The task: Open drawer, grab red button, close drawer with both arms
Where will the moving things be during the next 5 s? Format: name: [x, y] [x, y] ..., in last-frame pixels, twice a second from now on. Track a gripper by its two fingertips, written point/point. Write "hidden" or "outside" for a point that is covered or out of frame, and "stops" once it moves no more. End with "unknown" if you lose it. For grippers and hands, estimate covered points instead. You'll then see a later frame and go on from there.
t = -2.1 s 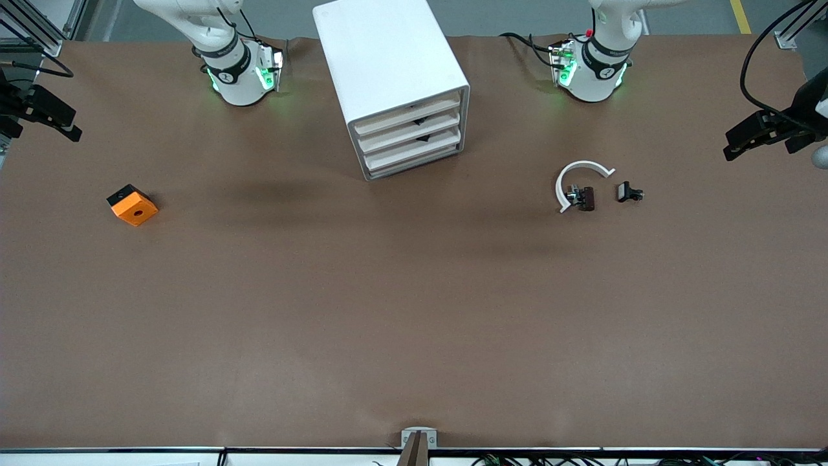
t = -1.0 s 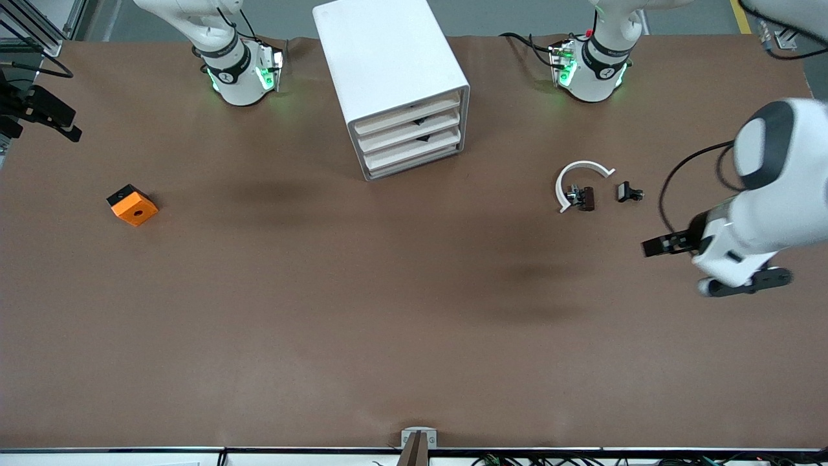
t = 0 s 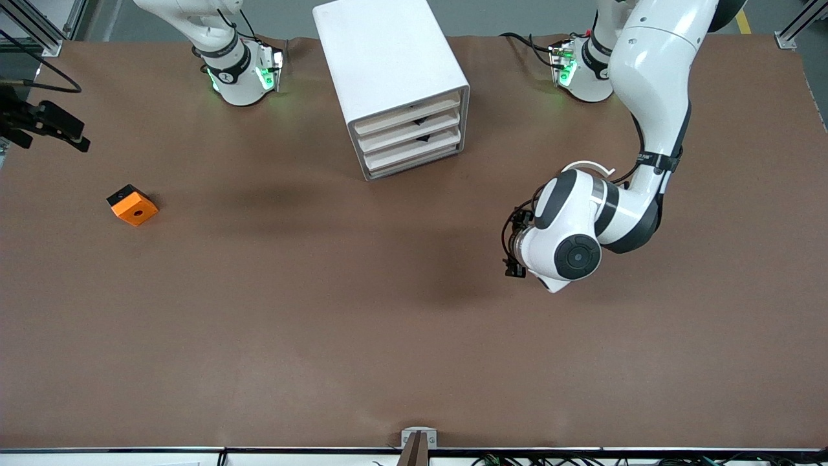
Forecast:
white drawer: [397, 98] [397, 98] [397, 98] [397, 98] [397, 98] [397, 98] [399, 103] [409, 124] [418, 145] [423, 157] [422, 159]
robot's left gripper: [509, 254]/[513, 218] [507, 226]/[506, 191] [485, 203]/[477, 173] [448, 171]/[441, 154] [435, 146]/[430, 133] [435, 135]/[431, 125] [432, 129]/[428, 119] [433, 134]/[431, 130] [452, 170]/[451, 166] [469, 198]/[466, 188] [495, 230]/[485, 200]
robot's right gripper: [33, 144]/[86, 148] [82, 183]/[129, 185] [77, 192]/[125, 194] [80, 191]/[127, 194] [80, 191]/[127, 193] [81, 190]/[128, 193] [80, 190]/[127, 193] [80, 190]/[127, 193] [80, 190]/[127, 193] [80, 190]/[127, 193] [91, 189]/[135, 194]

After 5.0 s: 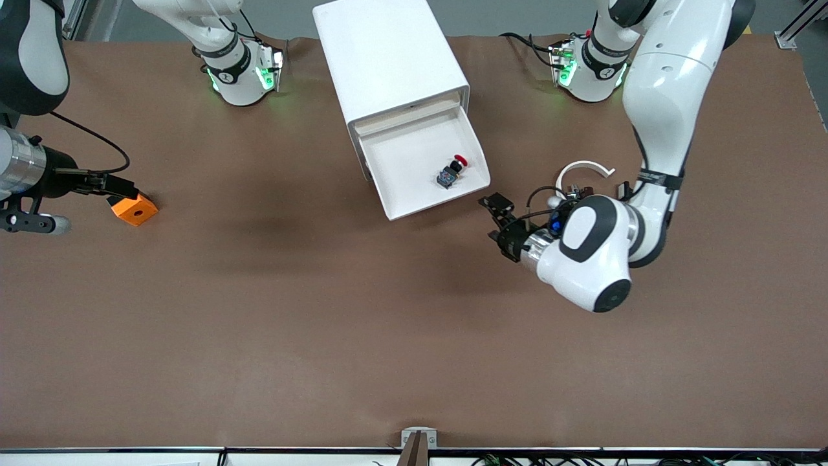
red push button: [452, 171] [452, 171] [452, 171] [452, 171] [452, 171] [452, 171] [452, 171] [452, 171] [451, 172] [441, 188] [330, 226]
robot's left gripper: [491, 226]/[481, 197] [558, 260]/[555, 223] [610, 272]/[621, 231] [612, 265]/[636, 231] [608, 256]/[631, 223] [607, 254]/[631, 221] [607, 252]/[630, 218] [601, 252]/[623, 218] [597, 250]/[619, 217] [569, 253]/[590, 219] [511, 257]/[531, 226]
robot's right gripper: [89, 189]/[134, 194] [127, 186]/[170, 197] [204, 172]/[244, 191] [286, 150]/[320, 176] [396, 161]/[424, 189] [426, 165]/[453, 191] [431, 167]/[459, 190] [434, 172]/[455, 189] [440, 176]/[452, 186] [427, 191]/[441, 201] [315, 243]/[333, 250]

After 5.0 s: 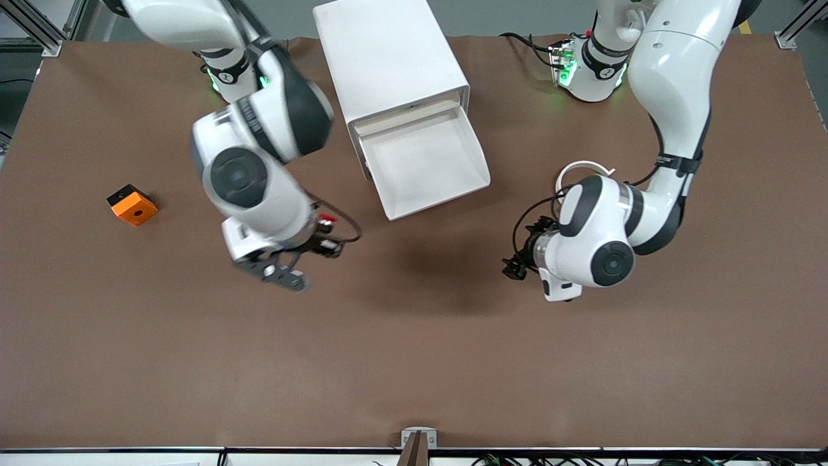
white drawer: [422, 159] [422, 159] [410, 131] [401, 110] [399, 104] stops
red push button: [322, 229] [234, 266] [192, 276] [181, 274] stops
robot's left gripper: [507, 256]/[528, 225] [457, 228]/[481, 203] [427, 185]/[454, 165] [415, 149]/[443, 131] [412, 150]/[439, 132] [448, 218]/[472, 194] [528, 270]/[552, 241] [602, 276]/[633, 244] [697, 245]/[741, 220] [722, 178]/[777, 157] [736, 145]/[794, 133]
robot's right gripper: [307, 247]/[325, 253] [217, 287]/[234, 290] [182, 291]/[197, 293] [164, 282]/[178, 285] [165, 284]/[178, 286] [158, 283]/[189, 288] [166, 282]/[200, 287] [147, 254]/[187, 258] [92, 216]/[139, 218] [42, 204]/[93, 209] [27, 184]/[78, 189]

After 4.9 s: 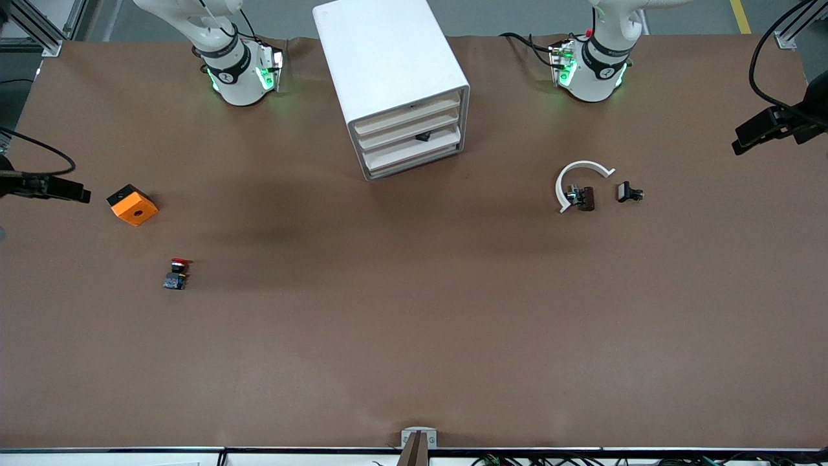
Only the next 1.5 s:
robot's left gripper: [736, 150]/[795, 137] [717, 146]/[774, 137] [705, 140]/[762, 132] [690, 140]/[745, 133]
robot's right gripper: [37, 192]/[88, 197] outside/[42, 160] [6, 146]/[60, 146] [28, 136]/[82, 134]

